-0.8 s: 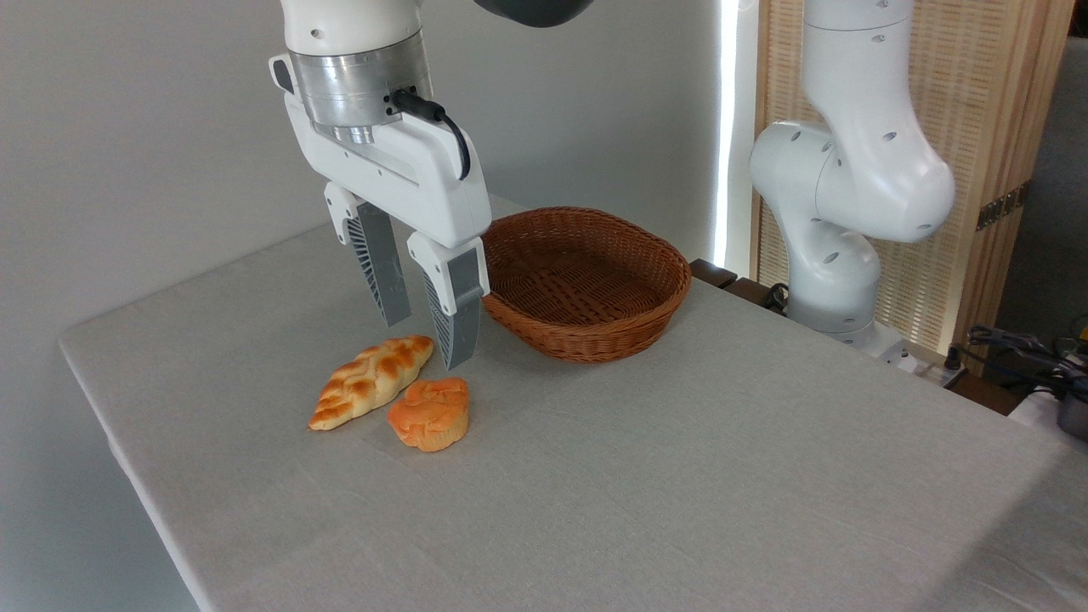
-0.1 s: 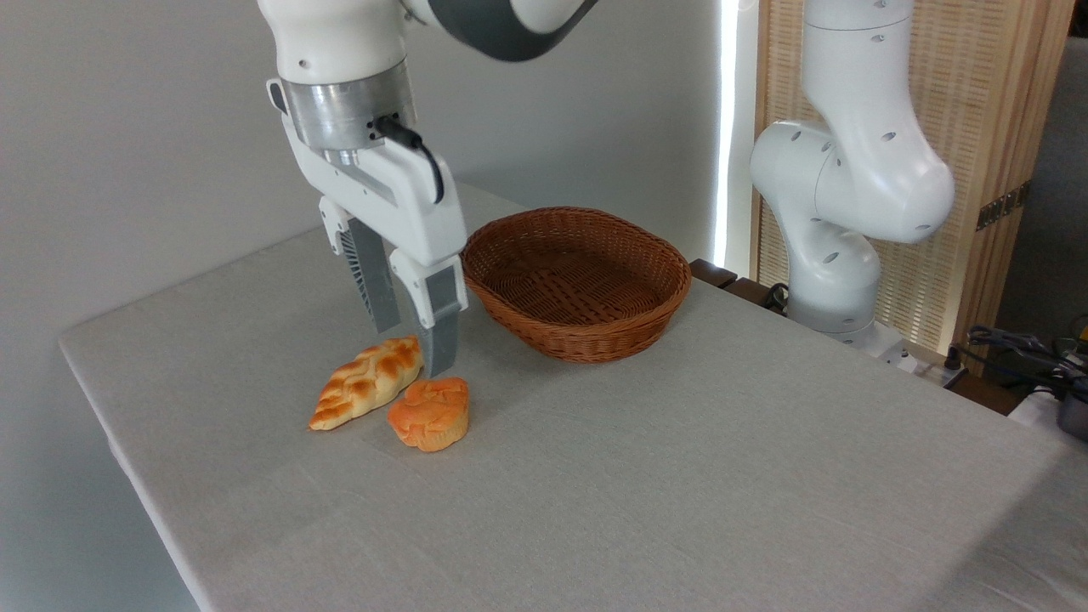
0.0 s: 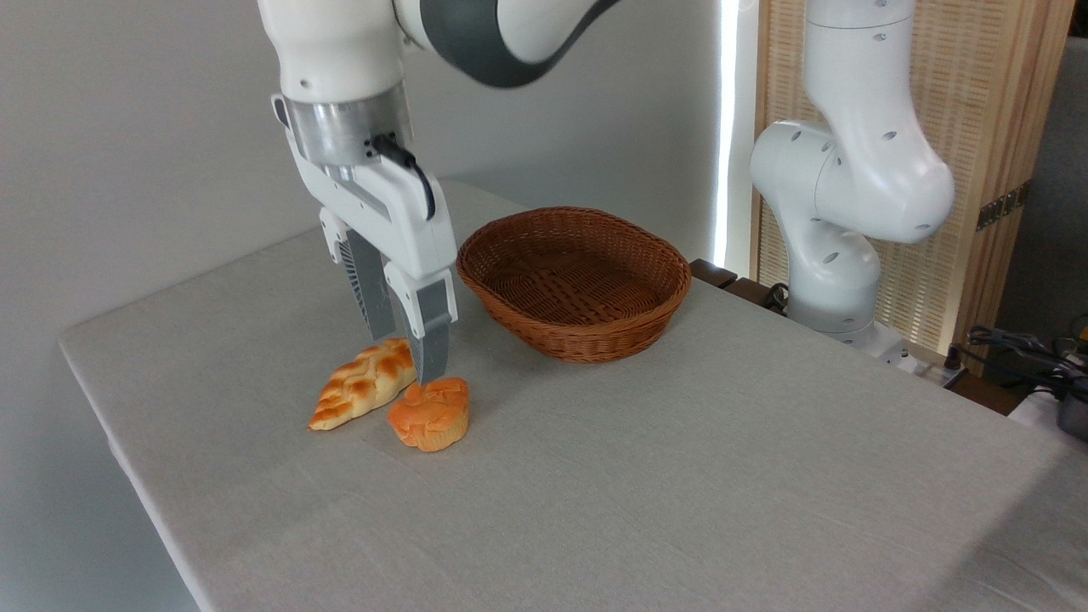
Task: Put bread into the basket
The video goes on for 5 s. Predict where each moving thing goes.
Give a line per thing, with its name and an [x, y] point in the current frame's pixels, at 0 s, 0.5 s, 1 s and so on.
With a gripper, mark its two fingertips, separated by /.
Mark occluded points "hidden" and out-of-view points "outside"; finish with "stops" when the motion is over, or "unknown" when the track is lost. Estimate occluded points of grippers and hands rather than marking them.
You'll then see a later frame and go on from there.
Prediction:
round orange bread bun: [430, 415] [430, 415] [439, 413] [441, 413] [435, 411] [443, 343] [519, 234] [545, 240] [555, 258] [566, 273] [568, 275]
white gripper with grey fingers: [381, 337]/[428, 382] [391, 360]/[432, 408] [410, 381]/[444, 425] [418, 388]/[446, 424] [422, 393]/[438, 414] [436, 329]/[443, 340] [512, 224]/[516, 230] [537, 233]/[540, 238] [505, 219]/[520, 239] [464, 194]/[493, 231] [405, 188]/[448, 229]

